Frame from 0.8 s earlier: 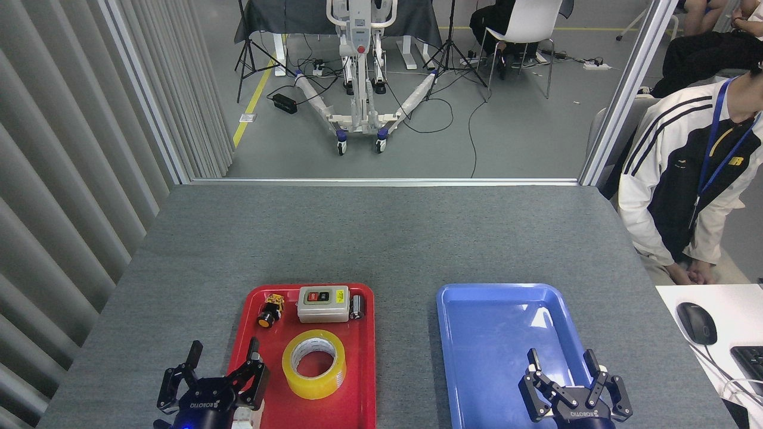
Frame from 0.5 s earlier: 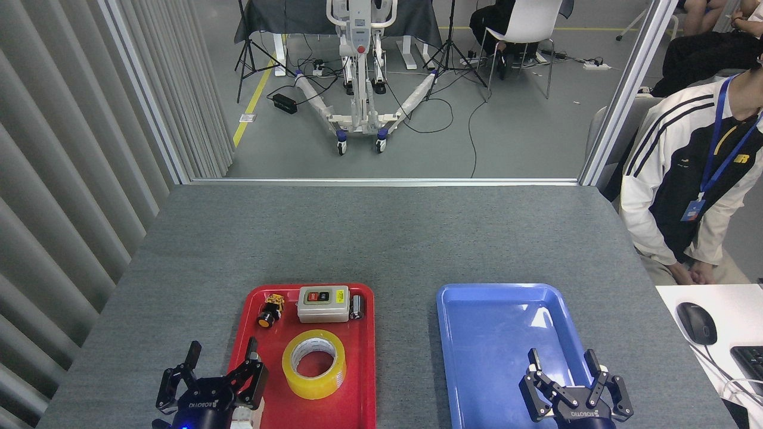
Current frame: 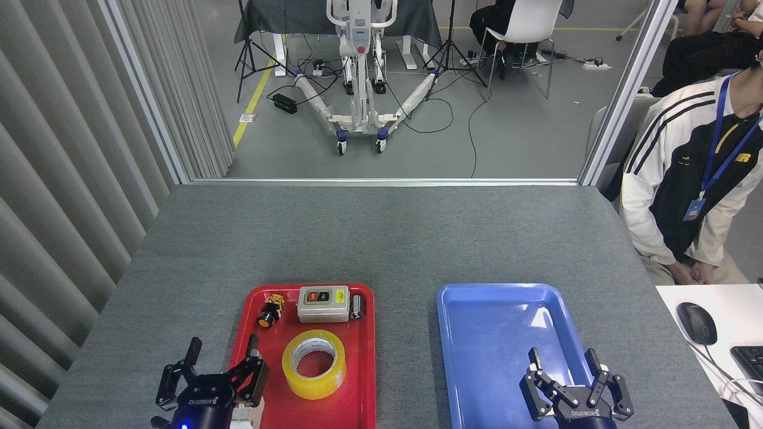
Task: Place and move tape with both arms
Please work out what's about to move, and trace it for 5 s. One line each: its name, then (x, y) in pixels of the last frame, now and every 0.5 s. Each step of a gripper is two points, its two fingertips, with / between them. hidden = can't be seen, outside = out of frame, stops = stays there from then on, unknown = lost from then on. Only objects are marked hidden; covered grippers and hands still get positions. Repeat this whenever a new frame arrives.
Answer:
yellow tape roll: (314, 363) (314, 363) (314, 363) (314, 363) (314, 363) (314, 363) (351, 353) (419, 341) (438, 344) (449, 355) (454, 369)
robot's left gripper: (201, 335)/(254, 332) (203, 322)/(254, 320) (240, 308)/(286, 316) (286, 321)/(327, 331) (275, 338)/(316, 347) (291, 353)/(296, 354) (330, 344)/(330, 344) (416, 329)/(416, 329) (427, 332)/(427, 332) (443, 346)/(443, 346) (437, 348)/(450, 357)
robot's right gripper: (584, 350)/(532, 350) (584, 351)/(532, 351) (584, 352)/(532, 353) (582, 353)/(530, 354) (582, 353)/(530, 353) (582, 352)/(530, 353) (580, 352)/(528, 353) (548, 349)/(501, 364) (502, 364)/(468, 403) (459, 372)/(433, 408) (430, 393)/(428, 395)

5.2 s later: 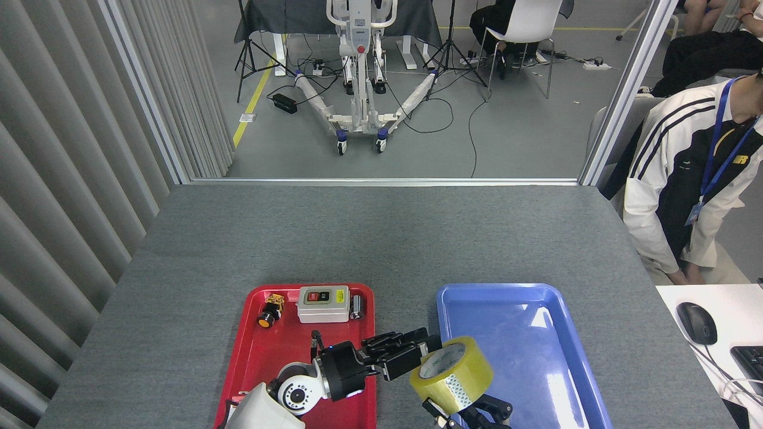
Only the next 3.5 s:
yellow tape roll: (452, 375) (498, 352) (532, 363) (535, 370) (506, 351) stops
robot's left gripper: (421, 334)/(439, 347) (344, 300)/(363, 313) (242, 298)/(289, 300) (249, 305)/(296, 307) (251, 307)/(298, 309) (252, 309)/(299, 311) stops
robot's right gripper: (429, 394)/(428, 395) (489, 349)/(480, 354) (503, 381)/(502, 381) (539, 375)/(494, 386) (538, 342)/(493, 349) (577, 325)/(527, 328) (574, 343)/(524, 346) (575, 345)/(525, 347)

